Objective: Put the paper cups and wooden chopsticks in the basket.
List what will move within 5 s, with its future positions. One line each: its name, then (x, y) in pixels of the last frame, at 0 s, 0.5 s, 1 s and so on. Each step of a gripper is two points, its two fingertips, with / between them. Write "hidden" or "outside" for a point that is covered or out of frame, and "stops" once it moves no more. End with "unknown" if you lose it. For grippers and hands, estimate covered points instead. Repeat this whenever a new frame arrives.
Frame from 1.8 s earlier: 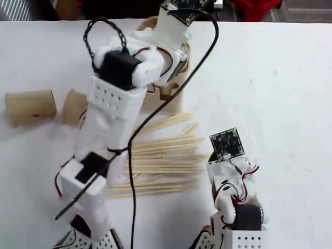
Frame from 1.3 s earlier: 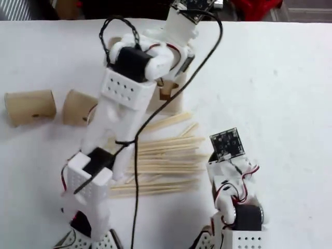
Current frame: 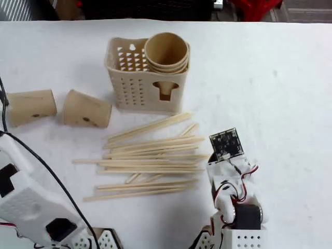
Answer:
brown paper cup: (32, 107) (32, 102) (46, 97) (61, 92) (75, 86) (82, 80) (88, 74) (89, 73) (91, 72) hidden hidden
brown paper cup: (87, 109) (87, 109) (91, 107) (96, 105) (99, 104) (101, 105) stops
left gripper: outside (15, 99)/(6, 96) (36, 95)/(24, 94) (58, 92)/(42, 91) (76, 87)/(58, 88) (84, 76)/(68, 81) (95, 70)/(84, 74) (95, 71)/(89, 72) (97, 70)/(92, 71) (92, 62)/(87, 62) (95, 52)/(89, 51)

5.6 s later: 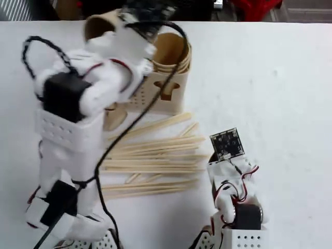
brown paper cup: (107, 29) (145, 42) (150, 37) (165, 42) (168, 52) (168, 54) stops
brown paper cup: (102, 106) (102, 106) (102, 106) (102, 106) (102, 106) (102, 106) (102, 106) (102, 106) (99, 106) (92, 105) (91, 108)
left gripper: (107, 42)/(102, 38) (144, 51)/(140, 47) (148, 45)/(144, 41) (161, 44)/(156, 40) (166, 52)/(155, 46) (134, 51)/(118, 46) (73, 53)/(57, 54) (73, 78)/(54, 79) (87, 94)/(70, 90) (75, 95)/(65, 93) (71, 86)/(59, 87)

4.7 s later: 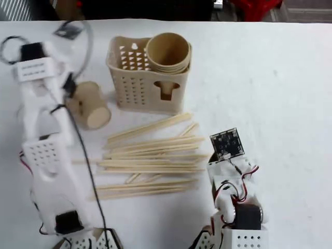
brown paper cup: (89, 105) (92, 110) (93, 116) (92, 126) (87, 130) (84, 127) (92, 135) (103, 141) (106, 144) (105, 143) (104, 142)
left gripper: (72, 95)/(64, 93) (71, 82)/(57, 83) (76, 80)/(57, 81) (85, 103)/(66, 96) (75, 112)/(57, 106) (64, 104)/(47, 104) (78, 119)/(62, 117) (99, 134)/(82, 128) (111, 144)/(93, 135) (95, 135)/(74, 128) (84, 128)/(62, 123)

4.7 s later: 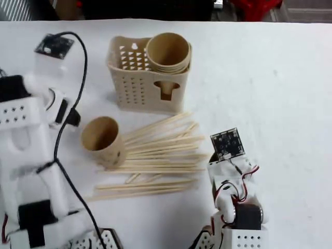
brown paper cup: (104, 142) (104, 142) (100, 139) (90, 123) (90, 85) (164, 41) (172, 53) (168, 53) (168, 49) stops
left gripper: (76, 123)/(53, 119) (92, 133)/(71, 127) (87, 131)/(77, 129) (77, 119)/(70, 117) (74, 88)/(67, 86) (146, 44)/(139, 42) (155, 55)/(148, 53) (152, 50)/(144, 47) (153, 39)/(142, 36) (118, 35)/(105, 33) (92, 85)/(79, 88)
right gripper: (213, 156)/(220, 154) (213, 156)/(220, 154) (213, 156)/(220, 154) (213, 156)/(220, 154) (213, 156)/(220, 154) (213, 156)/(220, 154) (213, 156)/(220, 154) (213, 156)/(220, 154) (213, 156)/(220, 154) (216, 150)/(223, 148) (229, 120)/(236, 119)

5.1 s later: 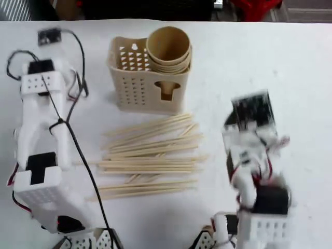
wooden chopstick: (125, 163) (125, 163) (125, 163) (125, 163) (125, 163) (125, 163) (125, 162) (128, 157) (132, 152) (137, 150) (142, 147)
left gripper: (87, 95)/(74, 100) (80, 101)/(71, 108) stops
right gripper: (232, 114)/(239, 113) (193, 58)/(202, 56) (180, 34)/(190, 33) (180, 45)/(191, 43) (182, 49)/(191, 48) (174, 80)/(181, 75) (155, 137)/(161, 126) (153, 155)/(158, 136) (150, 168)/(156, 144) (150, 166)/(157, 143) (150, 163)/(157, 142)

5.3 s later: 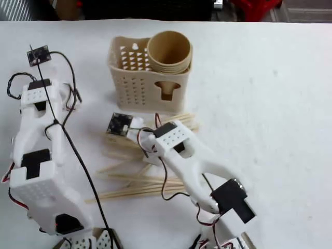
wooden chopstick: (145, 145) (157, 137) (157, 137) (157, 137) (158, 132) (163, 111) (117, 40) (117, 34) (117, 41) (143, 70) (143, 70)
left gripper: (81, 102)/(73, 109) (81, 102)/(73, 109) (81, 102)/(73, 109) (81, 102)/(73, 109) (81, 102)/(73, 109) (81, 102)/(73, 109) (81, 102)/(73, 109) (81, 102)/(73, 109) (74, 99)/(65, 104) (56, 93)/(46, 90) (113, 151)/(112, 135)
right gripper: (150, 162)/(158, 141) (161, 149)/(167, 139) (162, 155)/(170, 139) (156, 146)/(162, 136) (157, 137)/(161, 131) (163, 116)/(167, 110) (99, 22)/(108, 20) (99, 20)/(107, 17) (130, 50)/(144, 44) (195, 110)/(209, 105) (215, 158)/(226, 151)

